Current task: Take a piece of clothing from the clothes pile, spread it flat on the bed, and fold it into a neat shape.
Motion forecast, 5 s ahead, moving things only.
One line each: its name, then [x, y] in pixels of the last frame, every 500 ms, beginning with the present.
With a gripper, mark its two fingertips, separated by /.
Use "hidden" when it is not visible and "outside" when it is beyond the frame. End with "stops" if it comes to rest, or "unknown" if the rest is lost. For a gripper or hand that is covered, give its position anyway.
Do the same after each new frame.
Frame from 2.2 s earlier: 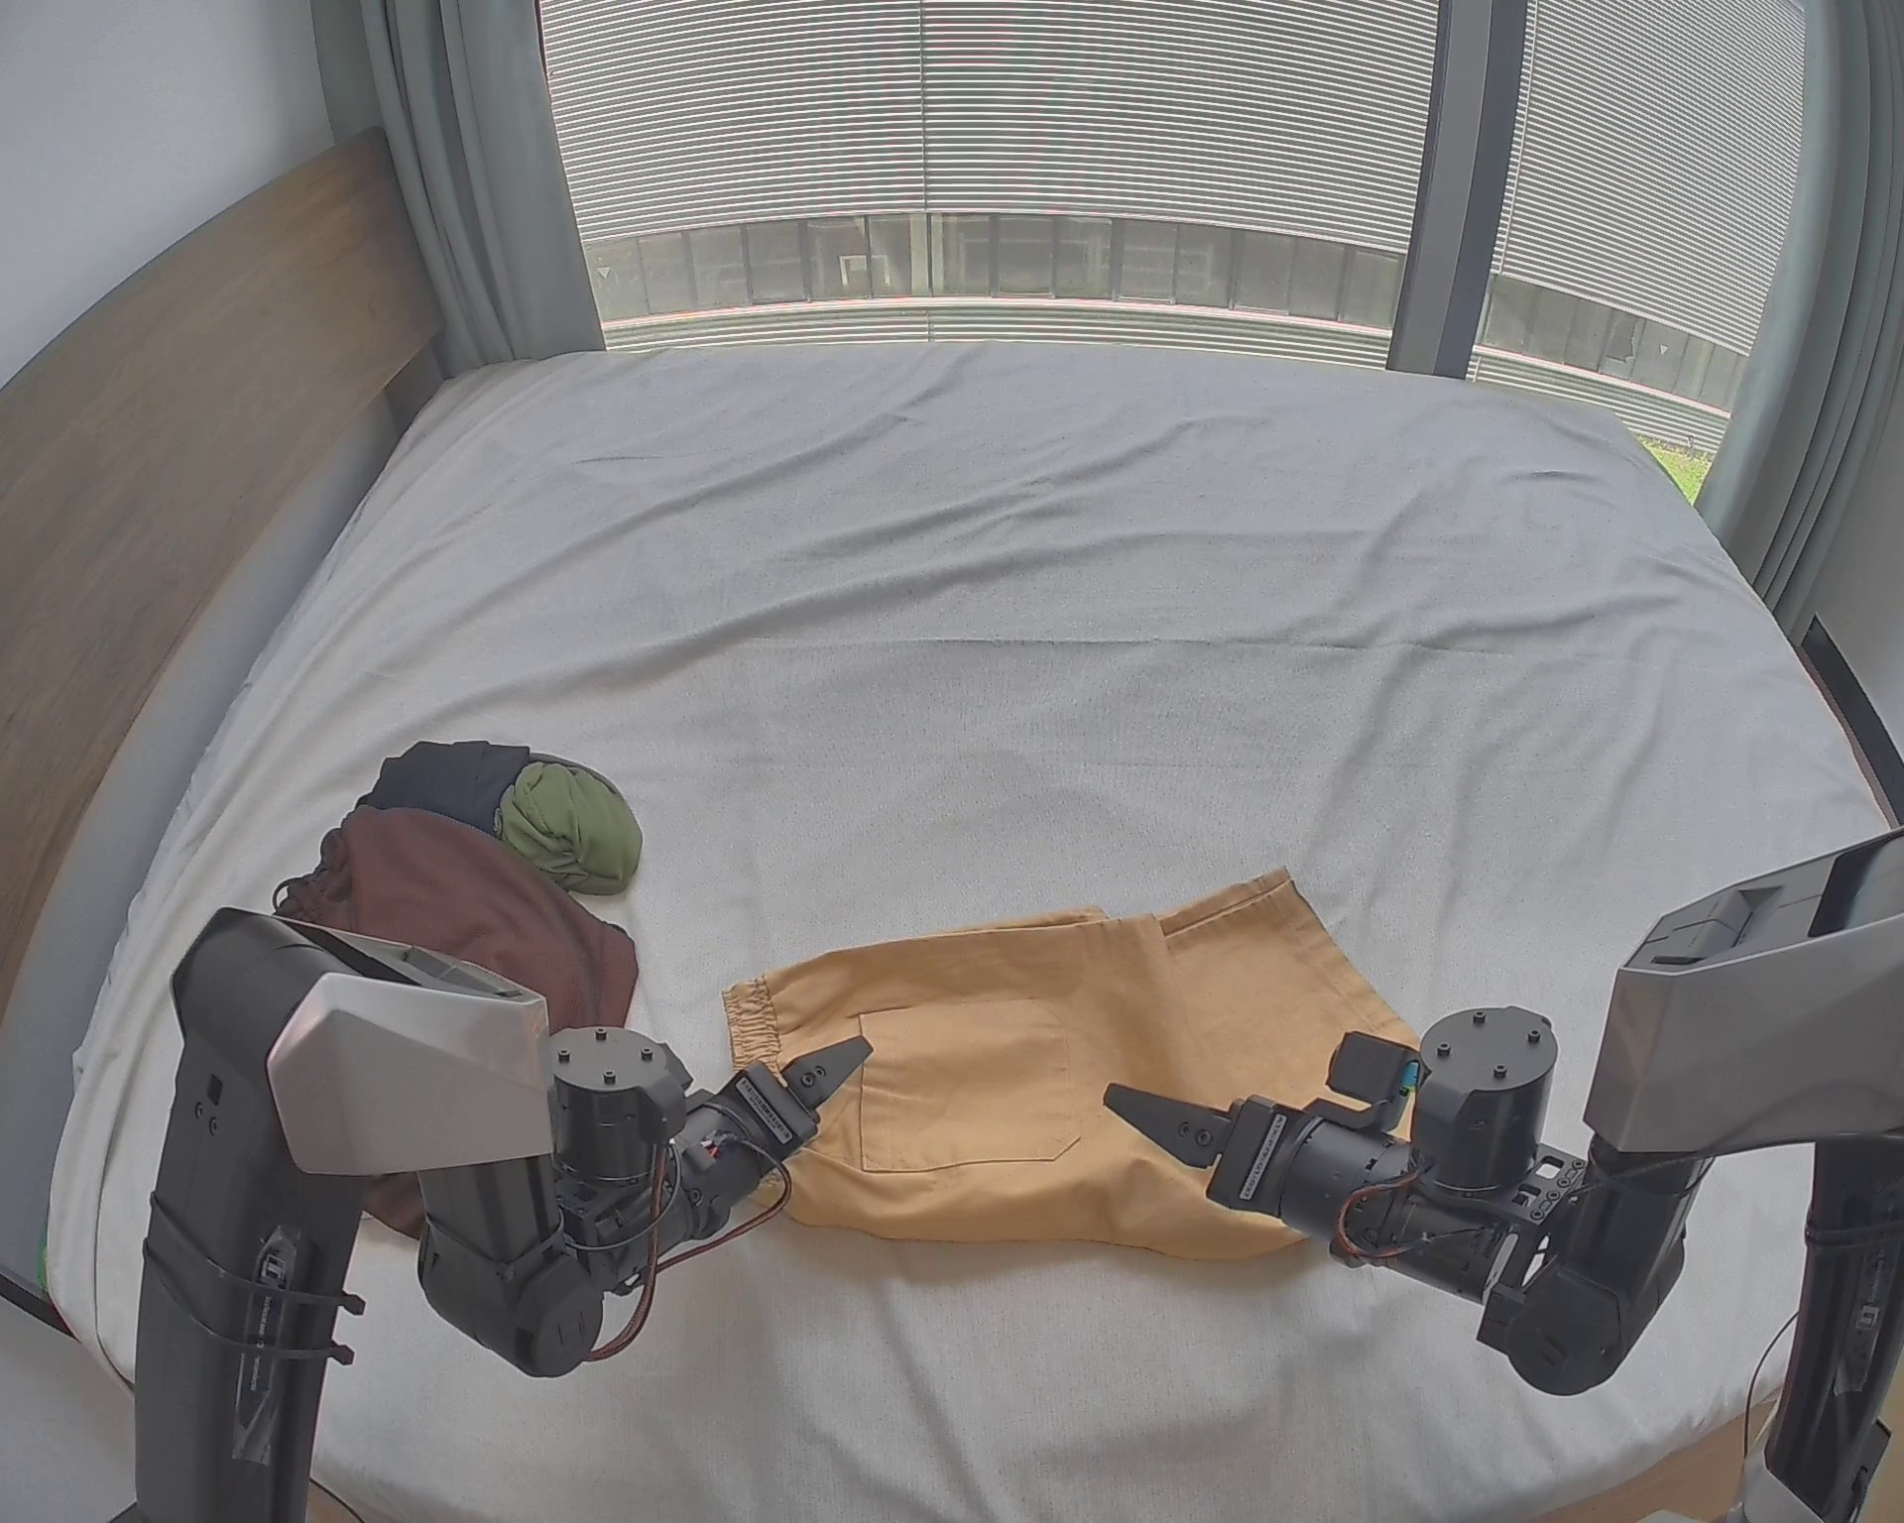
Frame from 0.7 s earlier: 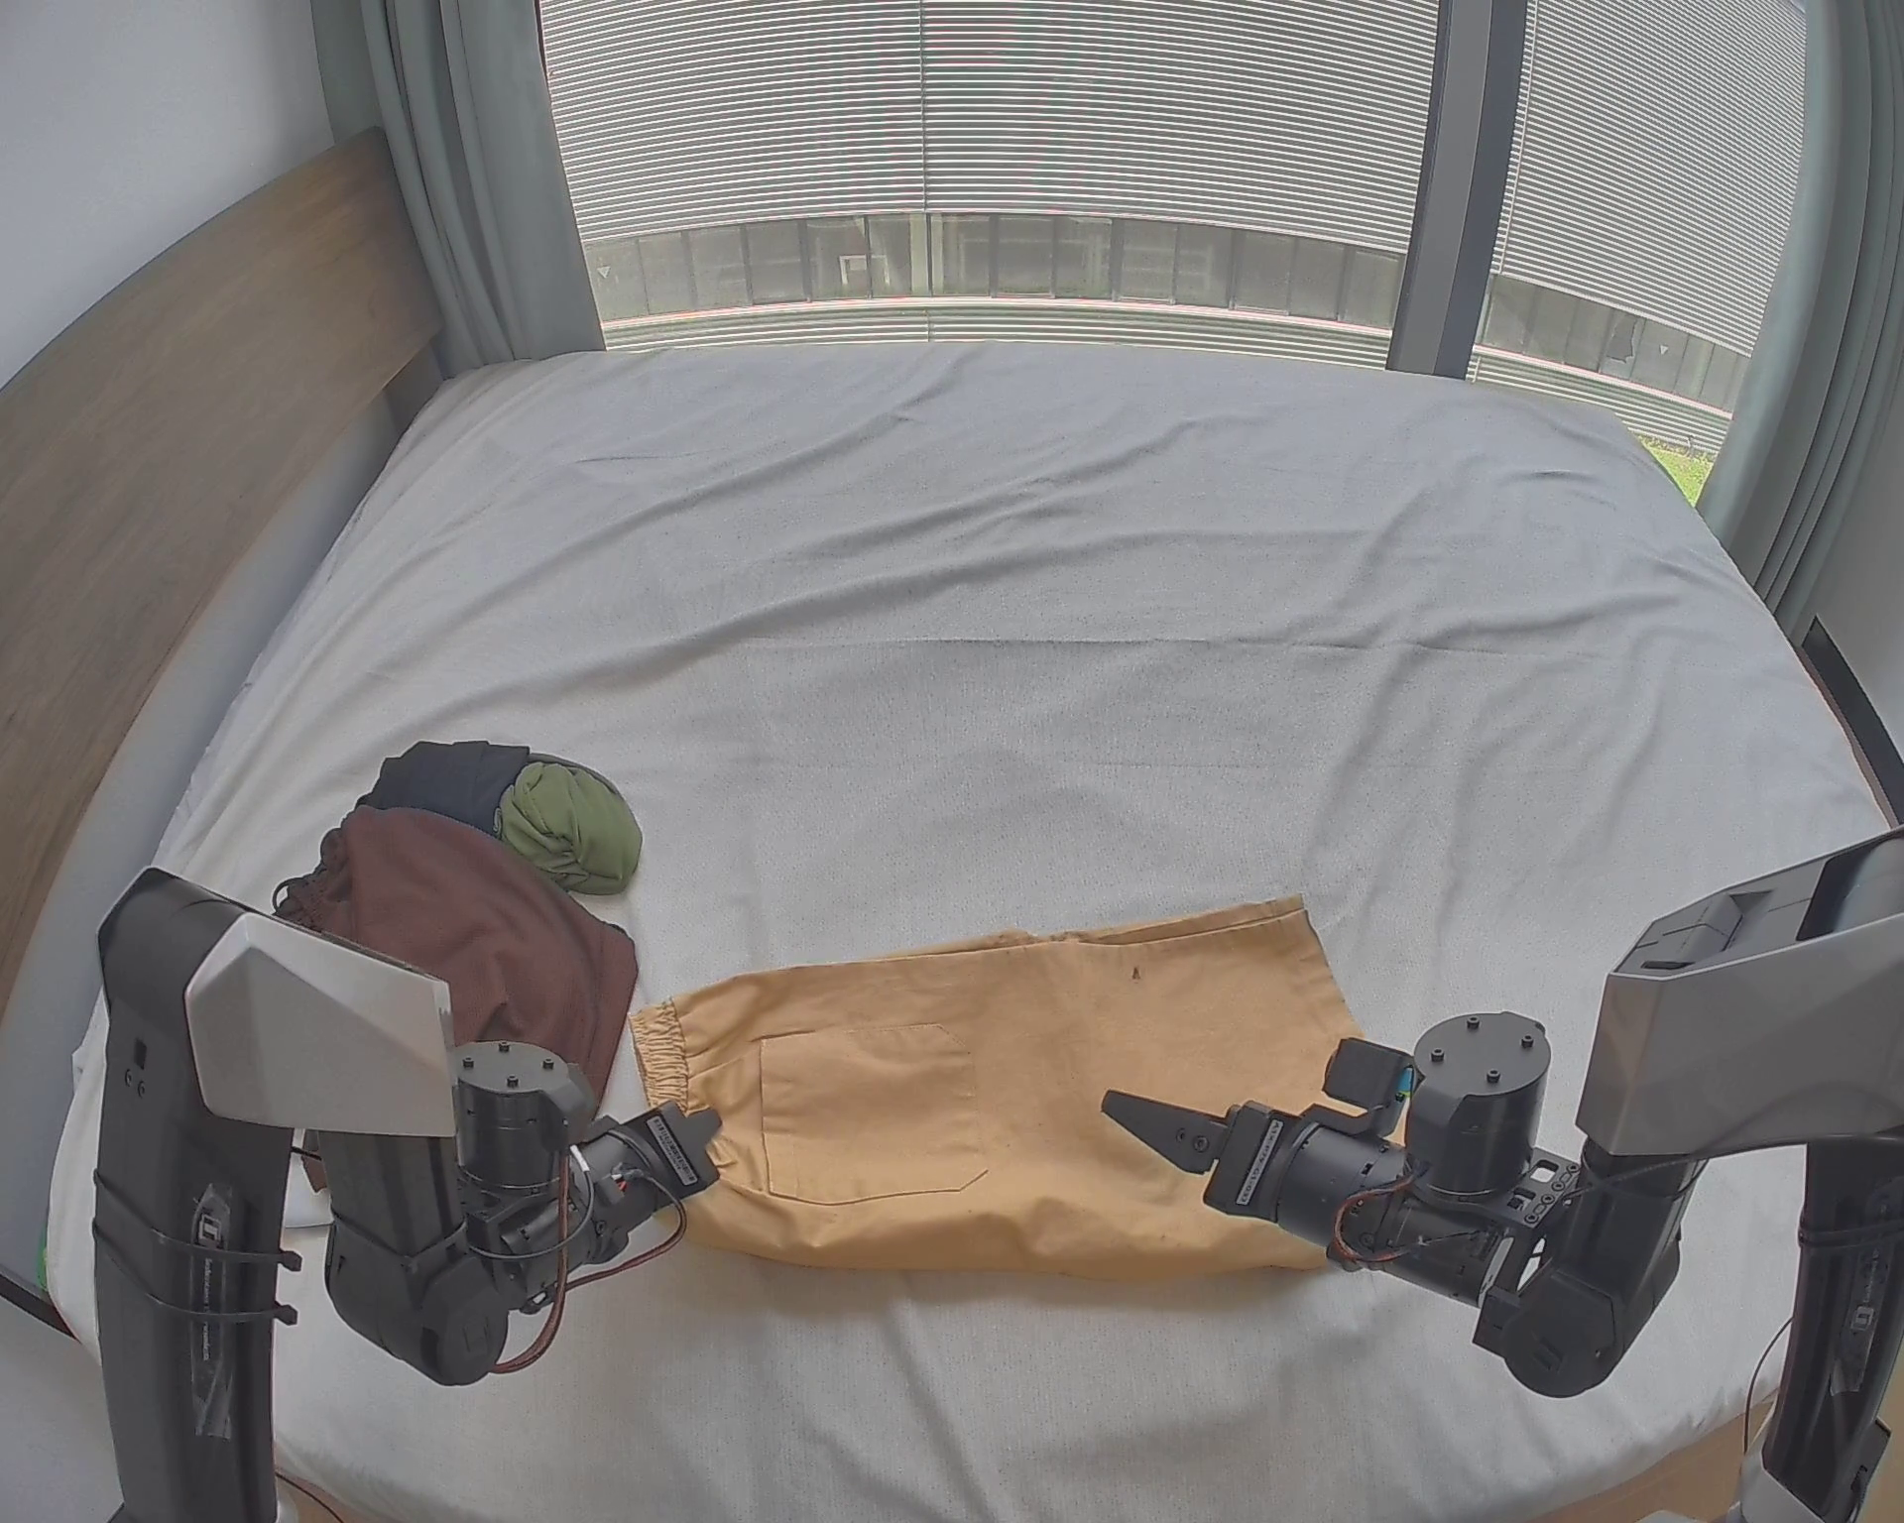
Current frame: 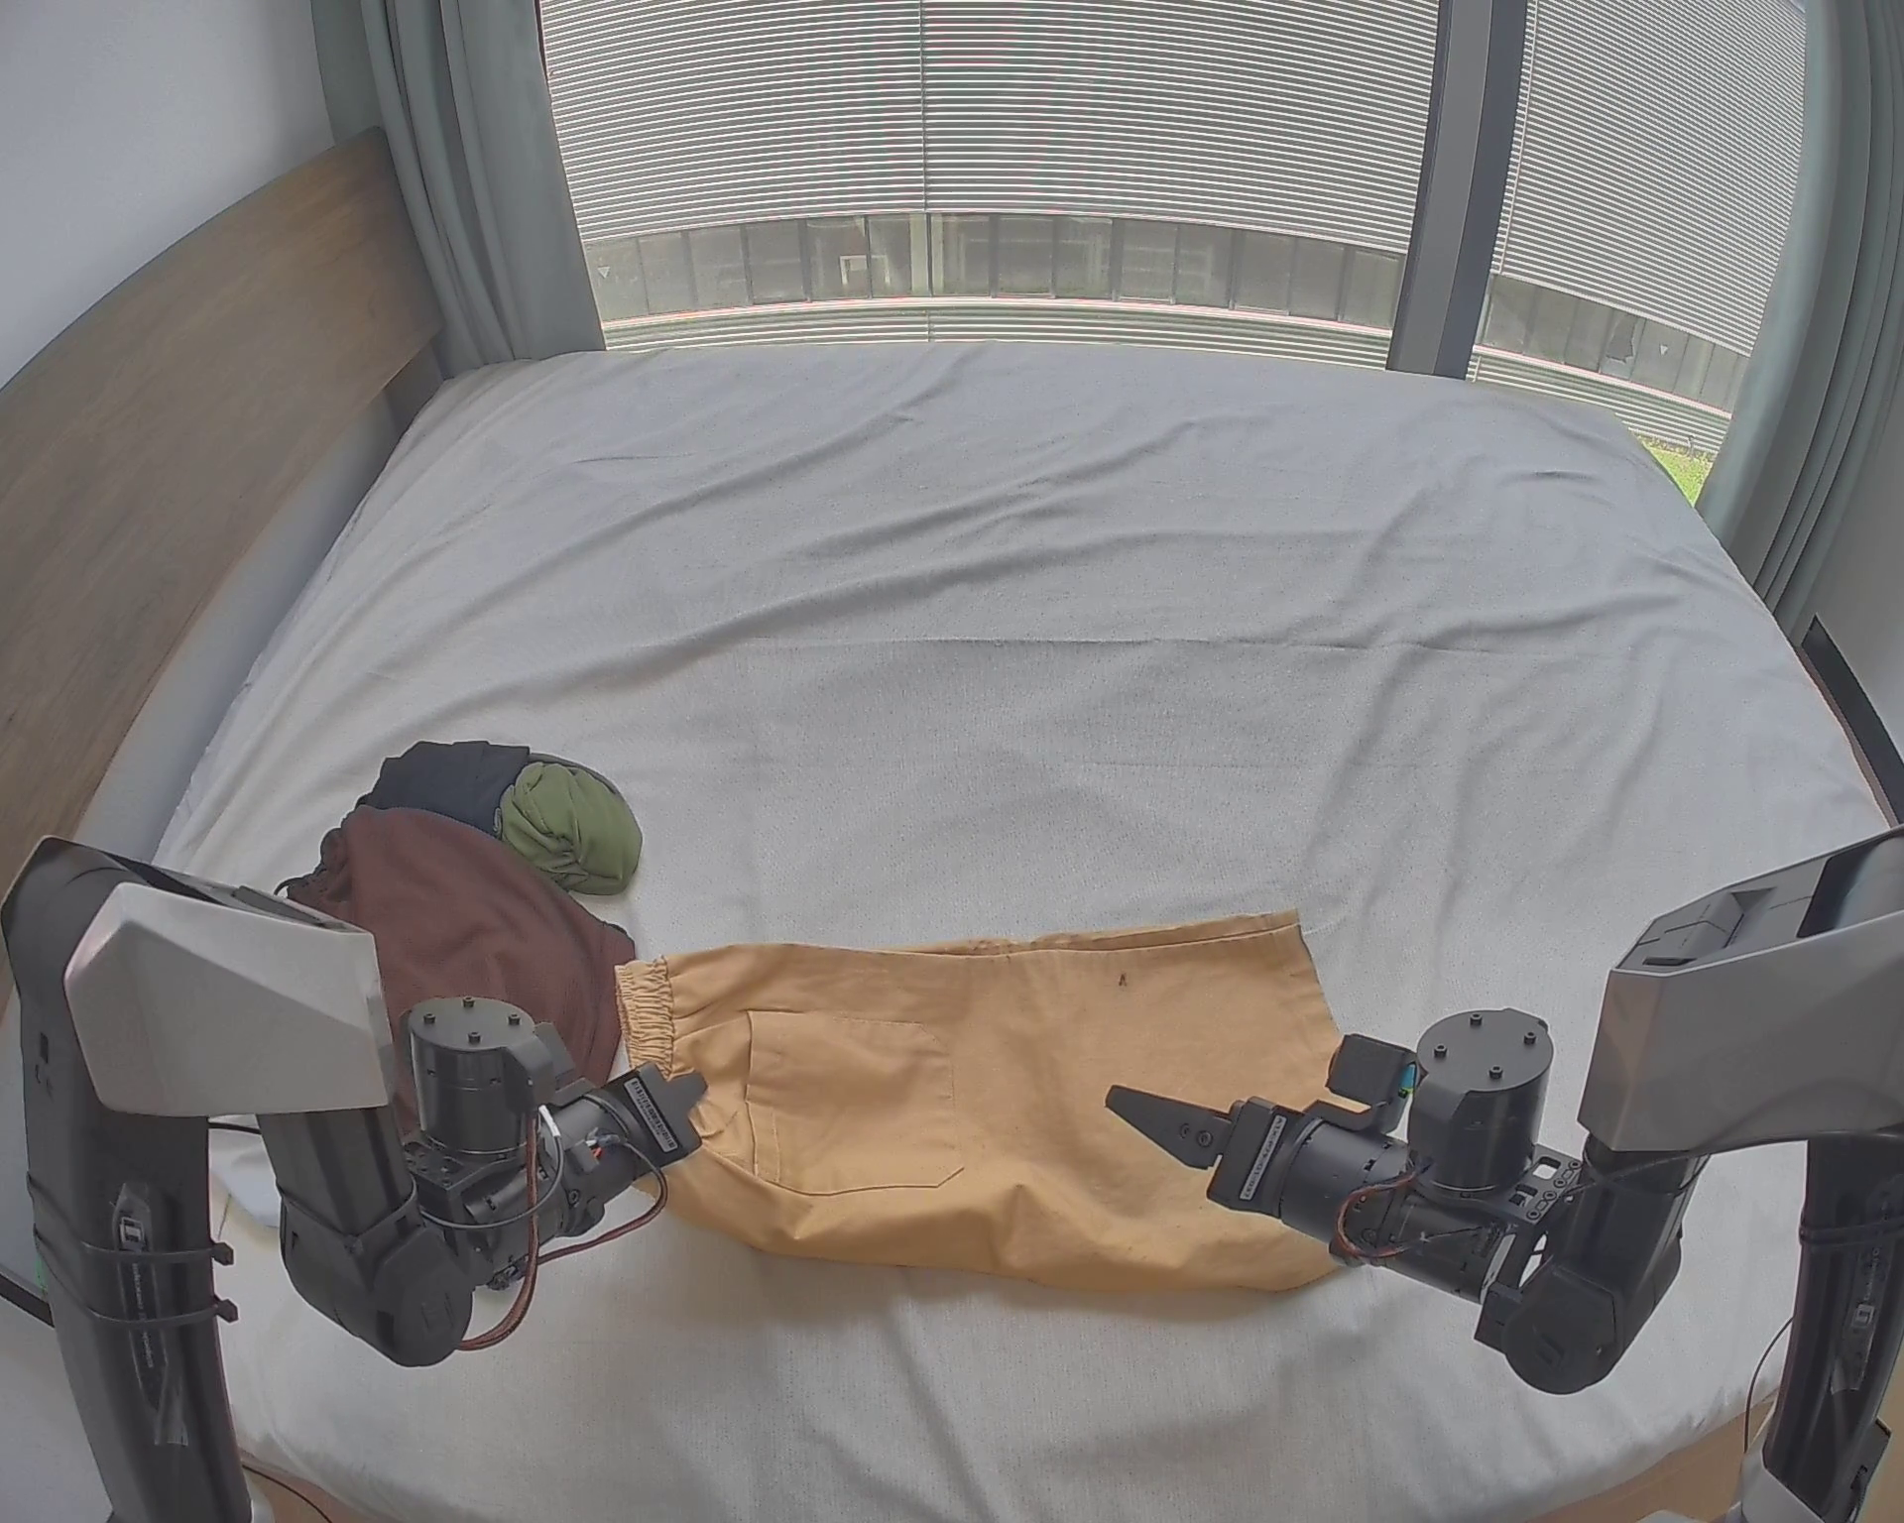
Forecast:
tan shorts: [1011, 1107] [1038, 1107] [1083, 1101] [1115, 1098] [1148, 1095] [1173, 1095] [1188, 1102] stops
robot's left gripper: [687, 1084]/[699, 1078] [751, 1050]/[765, 1044] [846, 1015]/[862, 1010] [912, 985]/[928, 979] [1023, 967]/[1041, 962] [1116, 967]/[1133, 962] [1213, 997]/[1231, 993] [1230, 1013]/[1249, 1008] [1188, 1016]/[1335, 985] [1072, 1019]/[1220, 987] [883, 1021]/[1038, 997]
robot's right gripper: [1117, 1087]/[1214, 1114] [1149, 1052]/[1241, 1085] [1205, 988]/[1291, 1031] [1217, 967]/[1300, 1013] [1272, 914]/[1347, 968] [1311, 879]/[1382, 938] [1346, 857]/[1413, 919] [1357, 846]/[1423, 910] [1361, 845]/[1427, 909] [1351, 860]/[1417, 923] [1333, 897]/[1403, 955]

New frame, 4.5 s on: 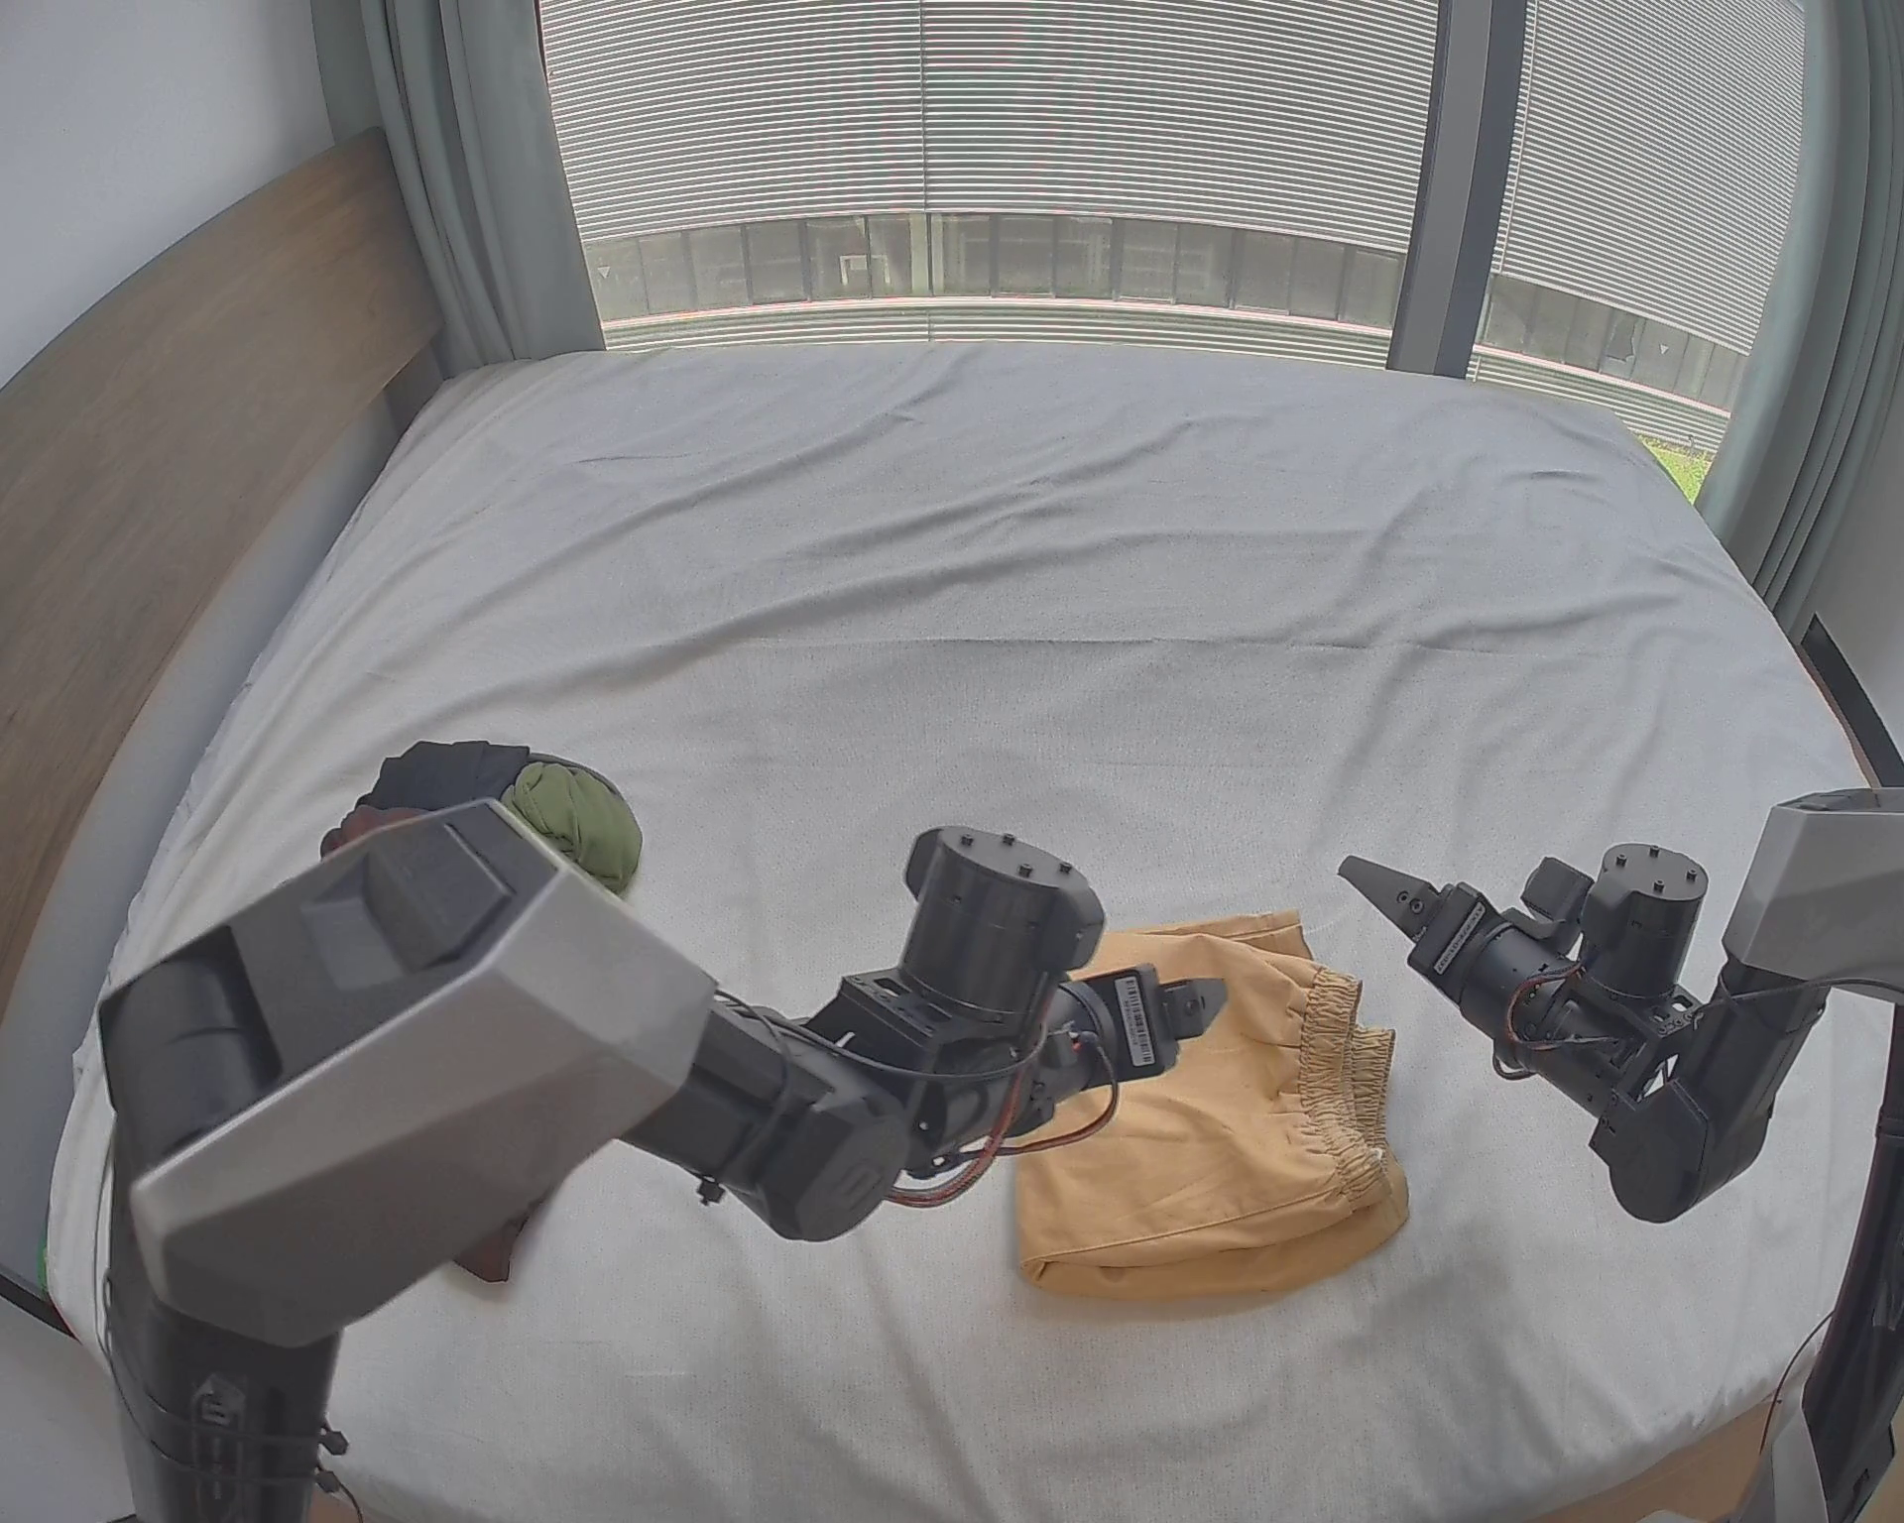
robot's left gripper: [1072, 1019]/[1220, 987] [883, 1021]/[1038, 997] [669, 1012]/[799, 998] [654, 1019]/[779, 1007] [658, 1039]/[782, 1027] [664, 1063]/[788, 1053] [667, 1074]/[792, 1065] [668, 1083]/[793, 1075] [671, 1091]/[795, 1084] stops
robot's right gripper: [1351, 860]/[1417, 923] [1333, 897]/[1403, 955] [1297, 924]/[1376, 968] [1291, 963]/[1372, 998] [1322, 995]/[1329, 997] [1361, 991]/[1367, 993] [1348, 998]/[1384, 1009] [1331, 1090]/[1424, 1107] [1314, 1130]/[1399, 1157] [1286, 1128]/[1368, 1167] [1252, 1081]/[1327, 1134]

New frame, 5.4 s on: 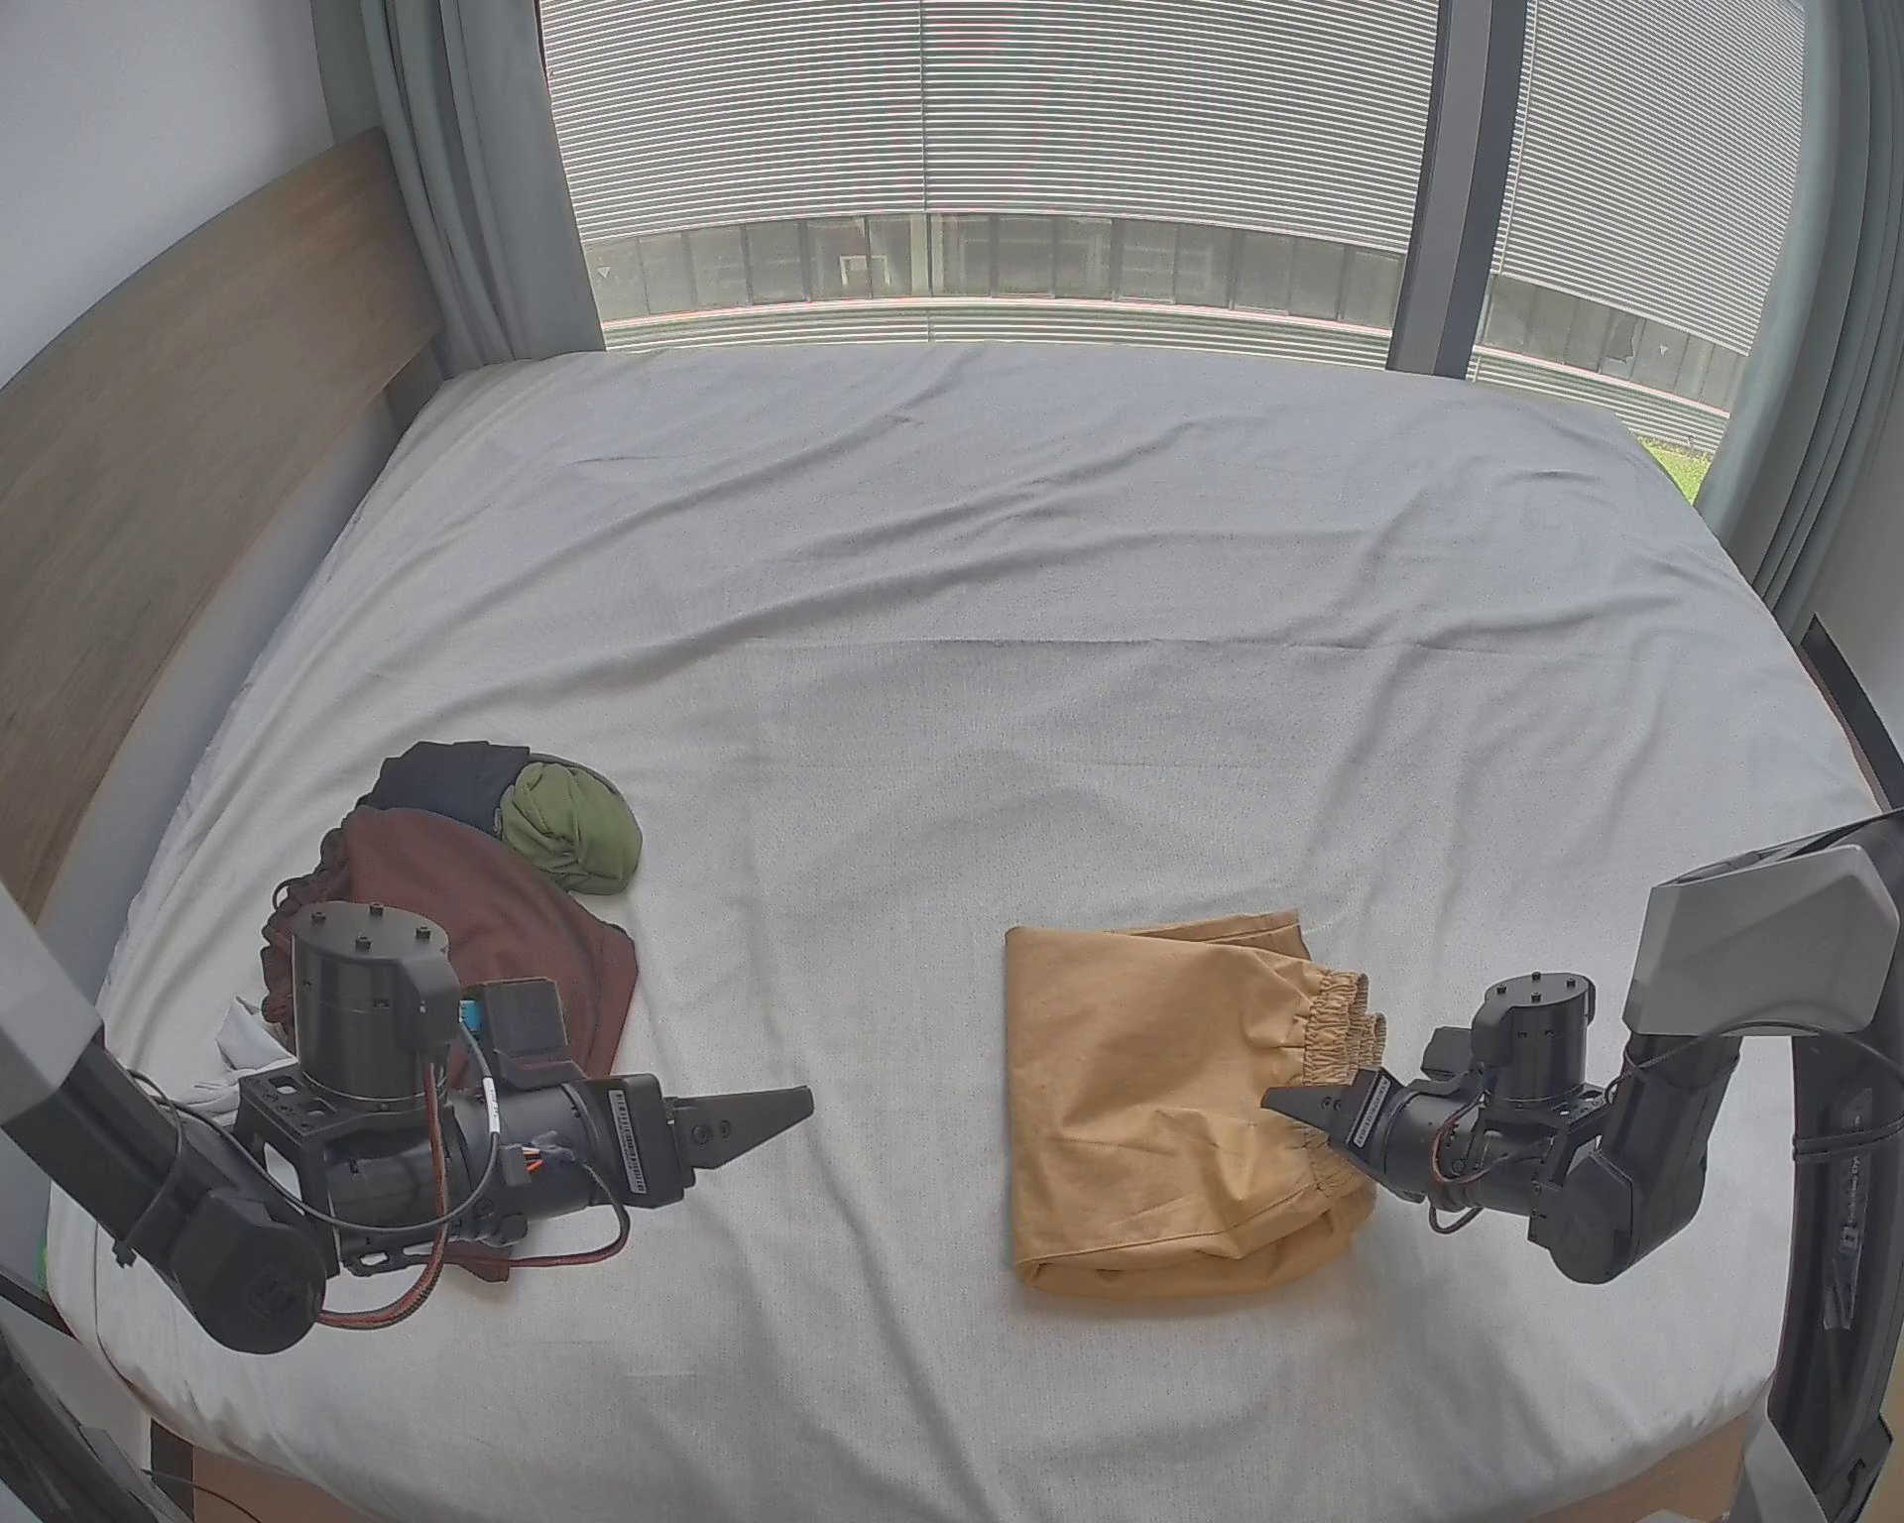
tan shorts: [1184, 1107] [1181, 1107] [1175, 1098] [1152, 1068] [1123, 1001] [1086, 900] [1057, 828] [1032, 779] [1003, 783] [992, 802] [1011, 844]
robot's left gripper: [678, 1101]/[804, 1097] [679, 1100]/[804, 1096] [677, 1098]/[802, 1094] [671, 1091]/[795, 1086] [670, 1091]/[795, 1084] [670, 1090]/[795, 1084] [671, 1091]/[795, 1085] [664, 1087]/[788, 1080] [650, 1076]/[772, 1066] stops
robot's right gripper: [1266, 1089]/[1315, 1125] [1282, 1105]/[1296, 1115] [1277, 1066]/[1291, 1076] [1241, 1015]/[1251, 1026] [1197, 914]/[1207, 925] [1158, 798]/[1169, 812] [1133, 681]/[1144, 699] [1093, 660]/[1104, 677] [1050, 634]/[1062, 652] [1025, 718]/[1037, 733] [1110, 805]/[1122, 819]

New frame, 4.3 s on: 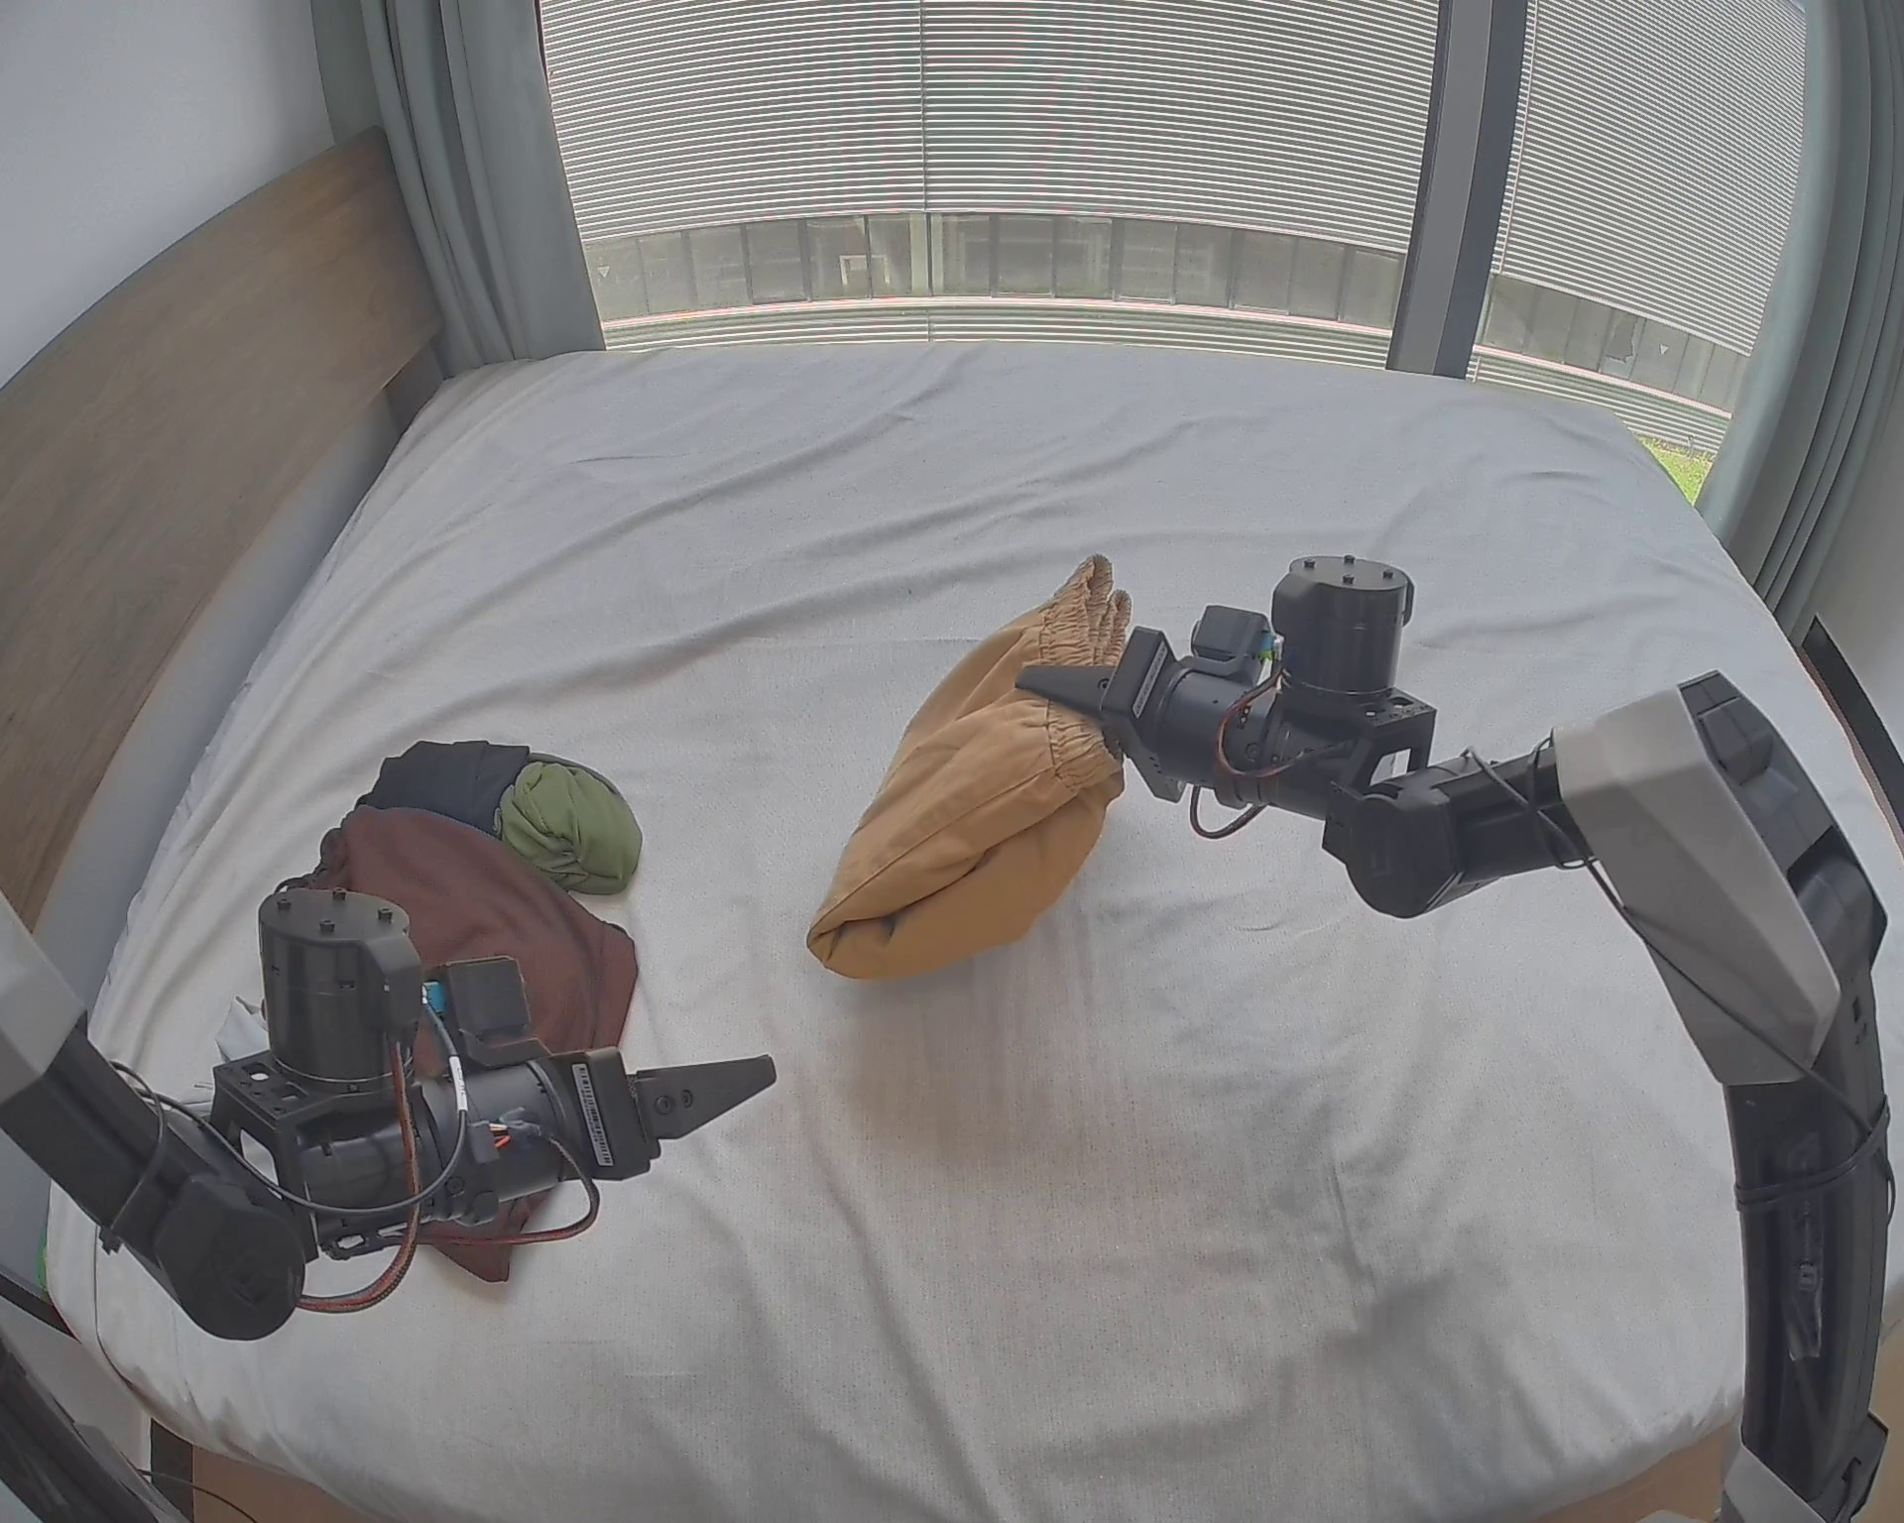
tan shorts: [985, 785] [1003, 827] [1022, 870] [1035, 889] stops
robot's left gripper: [646, 1077]/[766, 1066] [638, 1073]/[757, 1061] [640, 1074]/[759, 1062] [642, 1069]/[761, 1058] [640, 1061]/[759, 1049] [637, 1052]/[754, 1039] [637, 1051]/[755, 1038] [631, 1026]/[747, 1017] [571, 939]/[685, 984] [390, 968]/[473, 1109] [253, 1101]/[303, 1324]
robot's right gripper: [1026, 671]/[1037, 687] [1085, 769]/[1096, 782] [1122, 838]/[1134, 851] [1157, 818]/[1206, 872] [1196, 707]/[1250, 774] [1109, 806]/[1176, 856] [1109, 862]/[1177, 908] [1112, 800]/[1182, 850] [1261, 713]/[1339, 743] [1700, 748]/[1717, 728] [1897, 971]/outside

